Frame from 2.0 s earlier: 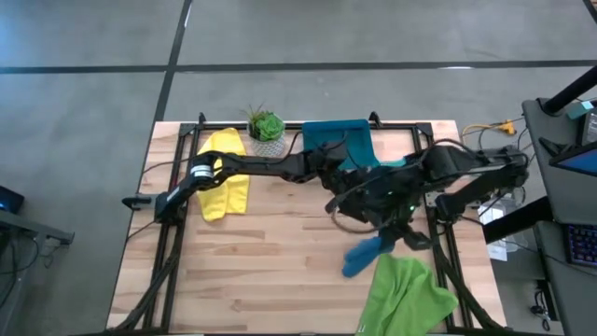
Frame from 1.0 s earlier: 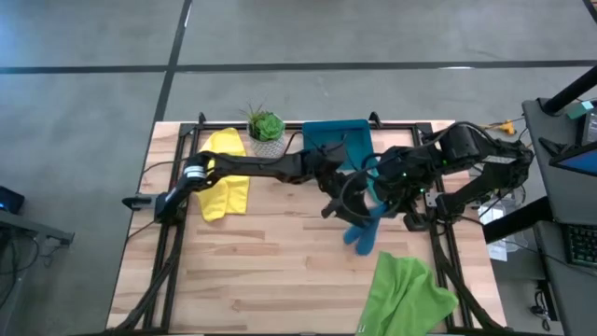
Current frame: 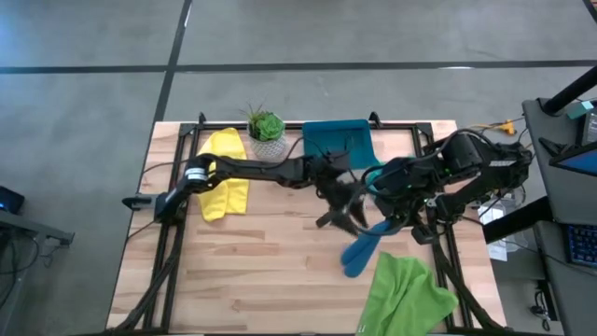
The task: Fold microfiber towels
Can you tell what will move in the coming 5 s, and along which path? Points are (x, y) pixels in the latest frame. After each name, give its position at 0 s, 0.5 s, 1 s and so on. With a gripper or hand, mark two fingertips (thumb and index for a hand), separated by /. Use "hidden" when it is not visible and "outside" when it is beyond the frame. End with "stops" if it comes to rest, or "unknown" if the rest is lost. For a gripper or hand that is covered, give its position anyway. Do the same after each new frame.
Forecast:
blue microfiber towel: (368, 242) (375, 234) (371, 245) (375, 241) (374, 240) (380, 234) (383, 231) (377, 244) (375, 257) (377, 241) (369, 252)
robot's left gripper: (366, 231)/(358, 238) (374, 220)/(371, 230) (378, 207)/(377, 217) (380, 230)/(373, 241) (369, 240)/(368, 240) (354, 227)/(354, 227) (366, 208)/(366, 209) (376, 224)/(367, 240) (373, 246)/(368, 253) (362, 231)/(362, 231) (371, 207)/(367, 218)
robot's right gripper: (386, 232)/(386, 232) (386, 231)/(386, 231) (389, 234)/(389, 234) (389, 234)/(389, 234) (389, 232)/(389, 232) (395, 219)/(395, 219) (394, 237)/(394, 237) (388, 248)/(388, 248) (389, 248)/(389, 248) (389, 234)/(389, 234) (387, 241)/(387, 241)

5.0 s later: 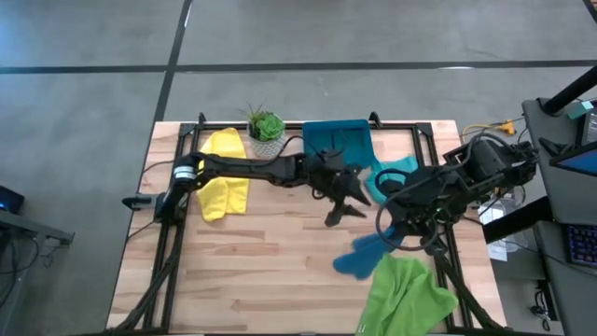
blue microfiber towel: (369, 252) (368, 223) (357, 201) (342, 175) (343, 164) (350, 152) (347, 133) (356, 133) (356, 133) (352, 133) (349, 134)
robot's left gripper: (371, 207)/(367, 218) (355, 218)/(350, 233) (322, 219)/(318, 235) (330, 178)/(331, 197) (293, 153)/(304, 170) (309, 154)/(319, 173) (315, 149)/(324, 167) (327, 151)/(336, 165) (328, 143)/(336, 156) (329, 136)/(338, 149) (327, 129)/(337, 143)
robot's right gripper: (387, 241)/(387, 241) (375, 219)/(375, 219) (365, 187)/(365, 187) (343, 158)/(343, 158) (347, 137)/(347, 137) (355, 110)/(355, 110) (363, 93)/(363, 93) (369, 84)/(369, 84) (368, 85)/(368, 85) (360, 86)/(360, 86) (360, 86)/(360, 86)

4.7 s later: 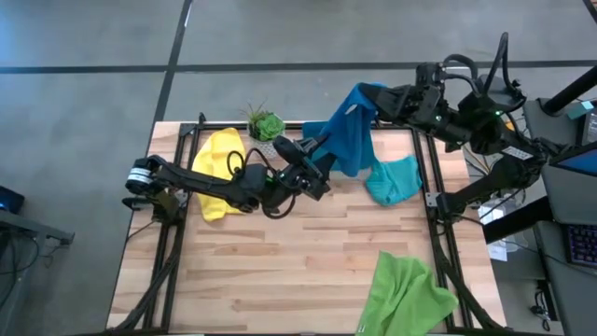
blue microfiber towel: (349, 133) (349, 134) (346, 132) (336, 148) (326, 165) (323, 244) (323, 272) (323, 241) (325, 231) (323, 224) (323, 222)
robot's left gripper: (328, 131)/(338, 145) (324, 134)/(335, 148) (325, 138)/(326, 140) (293, 120)/(293, 120) (286, 163)/(286, 163) (276, 256)/(276, 256) (284, 235)/(284, 235) (291, 209)/(291, 209) (289, 192)/(290, 193) (282, 177)/(287, 183) (288, 201)/(290, 209)
robot's right gripper: (360, 87)/(360, 87) (365, 82)/(365, 82) (361, 81)/(361, 81) (367, 104)/(367, 104) (358, 158)/(358, 158) (359, 257)/(359, 257) (356, 243)/(356, 243) (348, 209)/(348, 209) (345, 194)/(348, 195) (344, 174)/(351, 176) (350, 207)/(353, 201)

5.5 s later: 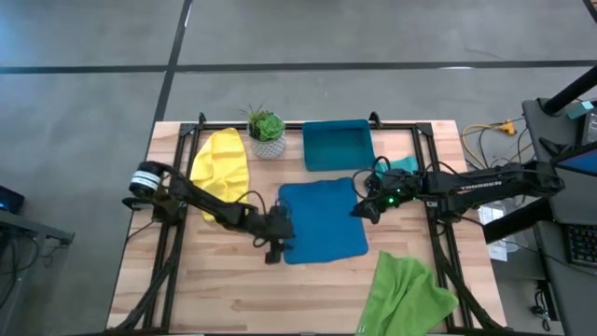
blue microfiber towel: (323, 220) (317, 222) (310, 224) (308, 225) (308, 226) (309, 227) (307, 230) (307, 236) (308, 234) (309, 230) (310, 227)
passerby's hand: outside outside outside outside outside (89, 25)/(98, 39) (21, 96)/(26, 118) outside outside outside outside
robot's left gripper: (294, 237)/(293, 247) (277, 237)/(275, 245) (268, 245)/(264, 253) (265, 246)/(262, 254) (273, 254)/(270, 262) (272, 257)/(269, 263) (266, 254)/(266, 254) (263, 258)/(263, 258) (271, 234)/(271, 234) (274, 215)/(274, 215) (279, 212)/(279, 212)
robot's right gripper: (350, 215)/(353, 209) (353, 231)/(354, 225) (346, 266)/(345, 254) (346, 268)/(344, 256) (343, 262)/(342, 256) (341, 261)/(341, 259) (342, 266)/(342, 266) (341, 275)/(341, 275) (344, 256)/(344, 256) (343, 234)/(343, 234) (346, 225)/(346, 225)

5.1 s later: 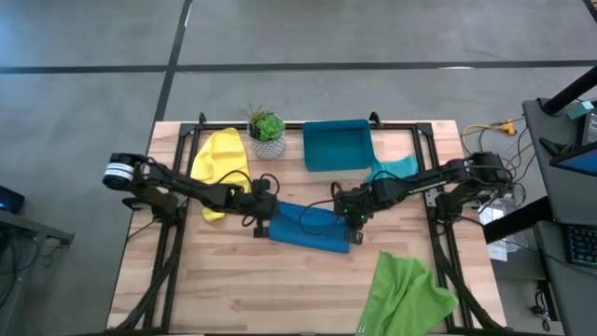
robot's left gripper: (278, 211)/(278, 211) (277, 195)/(278, 200) (277, 195)/(278, 203) (273, 217)/(273, 221) (275, 239)/(275, 239) (280, 226)/(280, 226) (285, 250)/(285, 250) (292, 241)/(292, 241) (283, 247)/(283, 247) (276, 254)/(276, 254) (271, 245)/(272, 246)
robot's right gripper: (346, 224)/(346, 224) (346, 215)/(347, 213) (342, 218)/(344, 214) (337, 232)/(339, 227) (340, 231)/(341, 226) (344, 223)/(344, 218) (348, 227)/(348, 223) (348, 226)/(349, 222) (350, 241)/(350, 237) (342, 230)/(343, 226) (339, 222)/(340, 219)

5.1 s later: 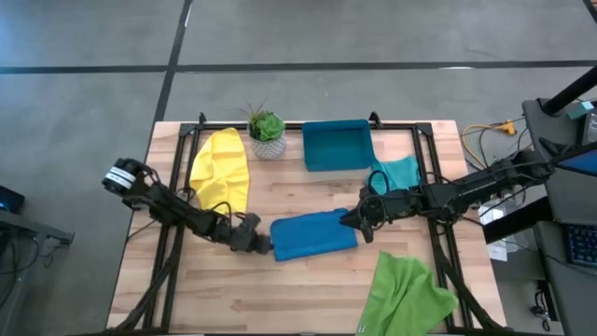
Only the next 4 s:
blue microfiber towel: (313, 234) (313, 234) (313, 234) (313, 234) (313, 231) (311, 228) (308, 227) stops
robot's left gripper: (270, 244)/(272, 245) (266, 242)/(273, 242) (269, 244)/(277, 244) (273, 242)/(273, 242) (278, 232)/(278, 232) (279, 226)/(279, 226) stops
robot's right gripper: (339, 221)/(339, 218) (338, 221)/(339, 218) (336, 220)/(337, 217) (335, 219)/(335, 215) (336, 219)/(336, 216) (332, 224)/(332, 221) (312, 233)/(313, 229) (295, 236)/(297, 232) (294, 230)/(296, 226)

